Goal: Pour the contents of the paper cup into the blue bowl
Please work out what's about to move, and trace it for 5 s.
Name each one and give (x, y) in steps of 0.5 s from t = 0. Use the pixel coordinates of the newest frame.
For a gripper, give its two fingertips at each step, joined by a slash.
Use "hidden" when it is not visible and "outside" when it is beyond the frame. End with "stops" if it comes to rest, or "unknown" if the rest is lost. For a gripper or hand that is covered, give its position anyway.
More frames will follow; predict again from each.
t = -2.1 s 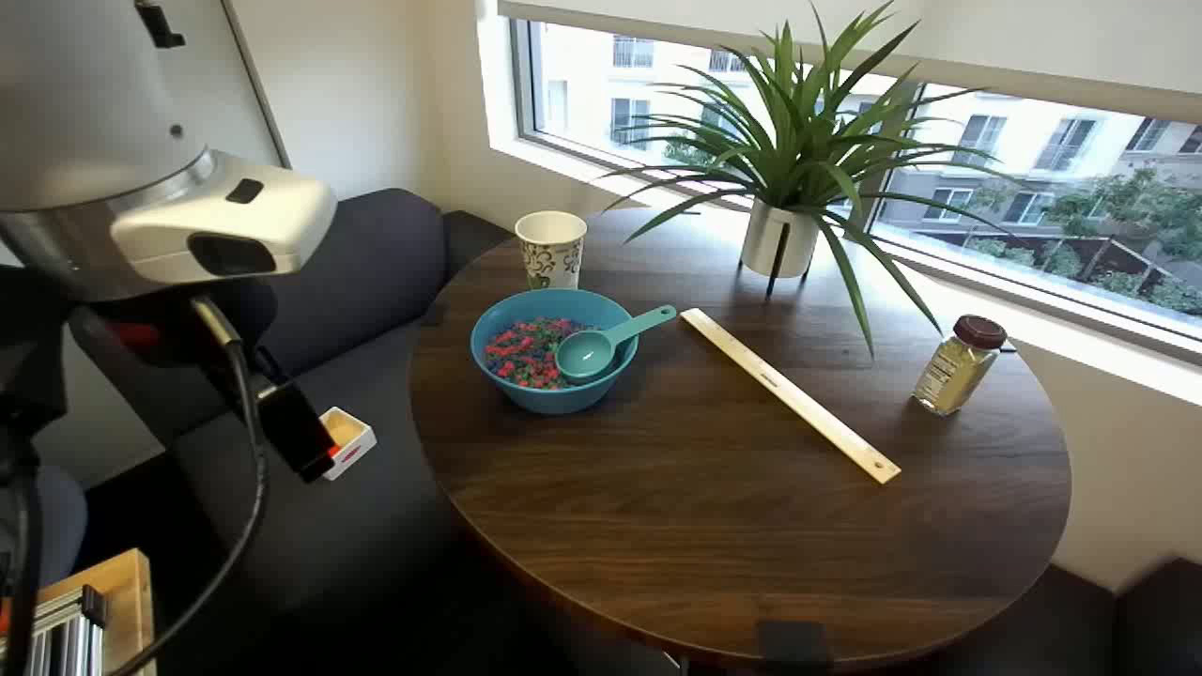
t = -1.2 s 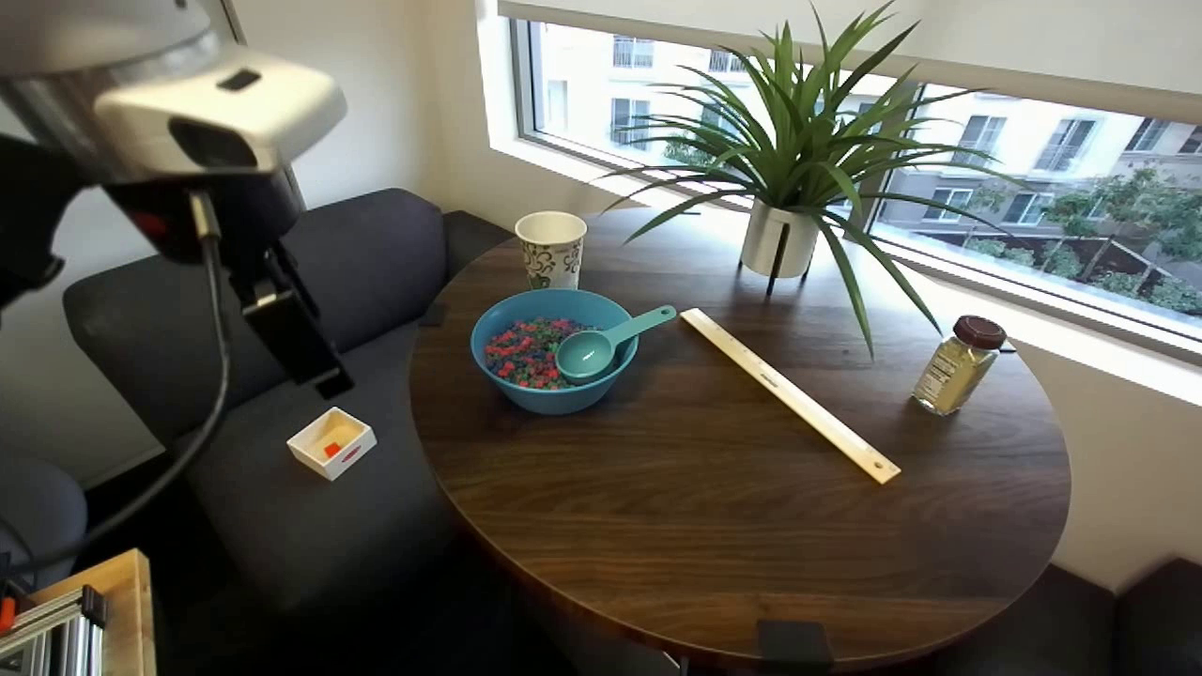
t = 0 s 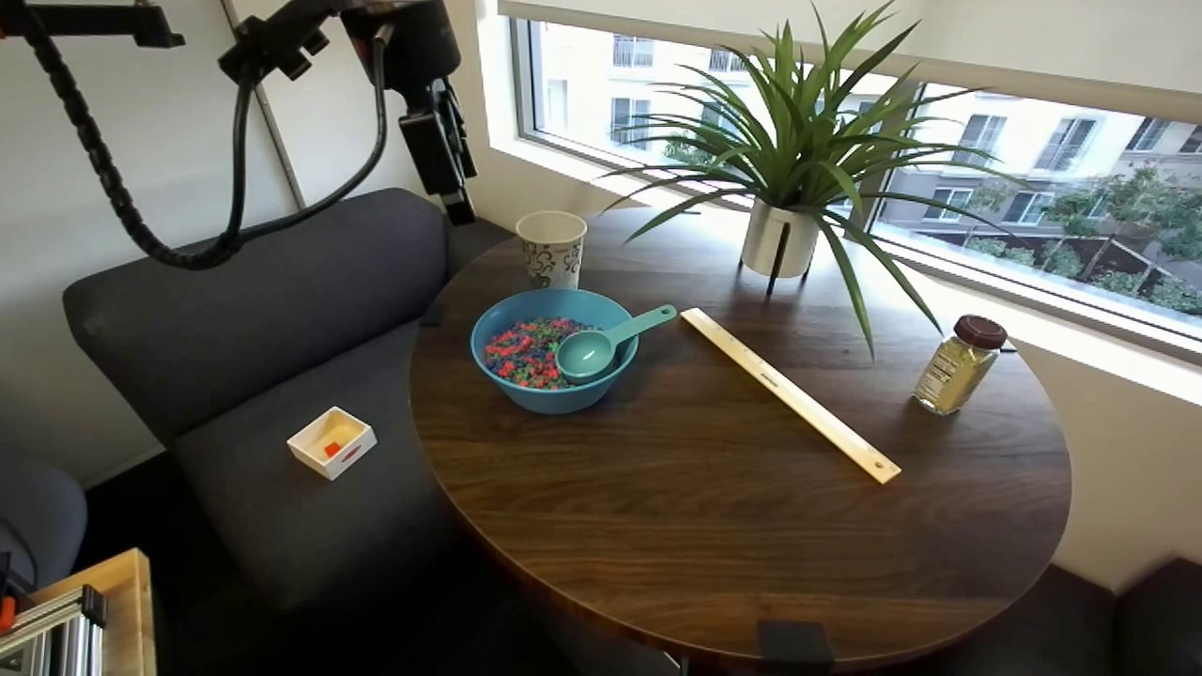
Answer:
patterned paper cup: (550, 255) (550, 255) (550, 255) (547, 254) (546, 232) (535, 164) (544, 166) (549, 257) (545, 278) (553, 239) (560, 215)
gripper: (468, 222)/(468, 180) (520, 238)/(521, 205) (540, 247)/(540, 221) (539, 257)/(540, 246) (540, 243)/(540, 241) (517, 123)/(517, 122) (511, 98)/(512, 99) (533, 219)/(534, 220) (497, 221)/(499, 224) (519, 183)/(521, 186) (528, 156)/(530, 160)

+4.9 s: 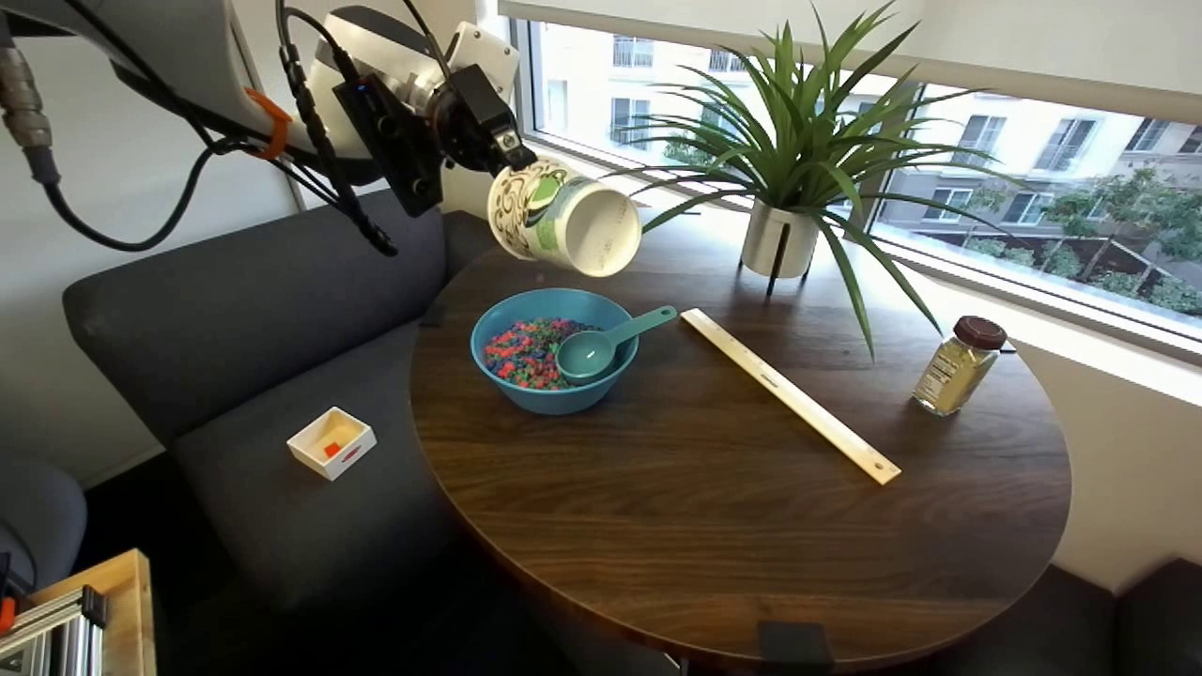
patterned paper cup: (562, 220) (550, 183) (543, 169) (517, 164) (492, 160) (447, 186) (477, 180) (525, 166) (559, 185) (588, 212) (580, 228)
small colorful pebbles: hidden (531, 284) (530, 338) stops
gripper: (527, 160)/(528, 164) (516, 132)/(518, 136) (513, 117)/(515, 121) (525, 113)/(526, 118) (476, 64)/(478, 69) (424, 120)/(425, 123) (479, 136)/(479, 136) (513, 131)/(514, 130) (586, 153)/(586, 152) (591, 202)/(591, 200) (559, 222)/(559, 220)

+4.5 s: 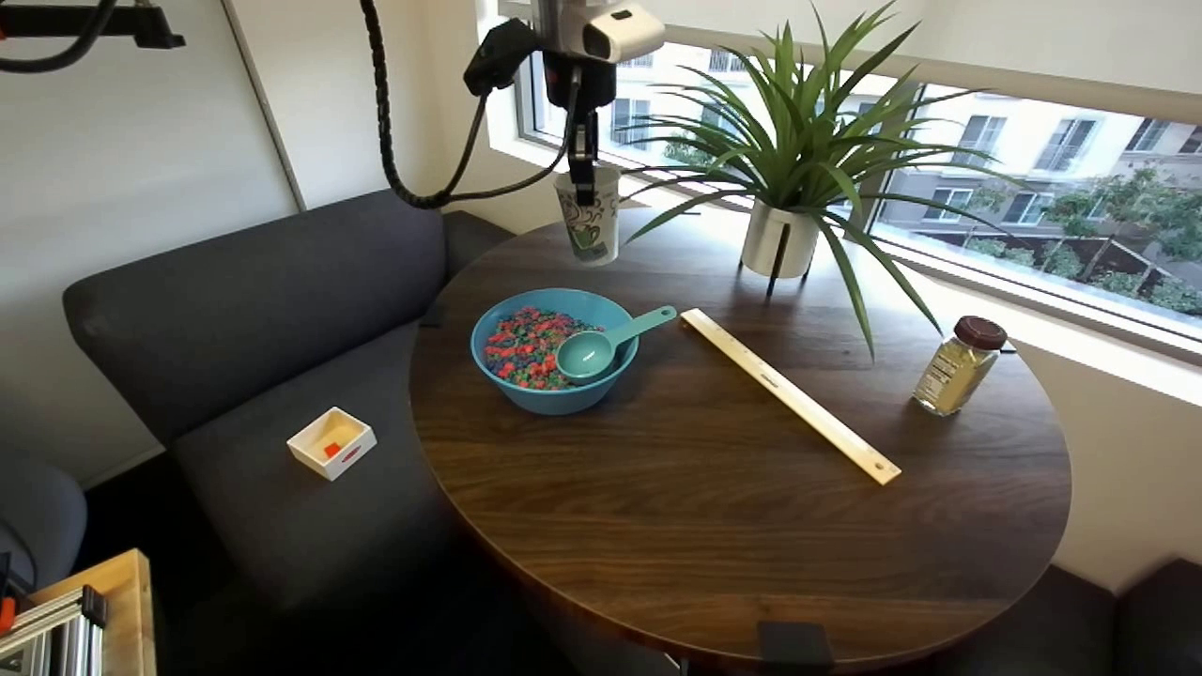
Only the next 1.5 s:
patterned paper cup: (590, 214) (579, 229) (569, 244) (560, 257)
gripper: (587, 204)/(587, 203) (558, 224)/(558, 223) (554, 257)/(556, 247) (551, 216)/(551, 182)

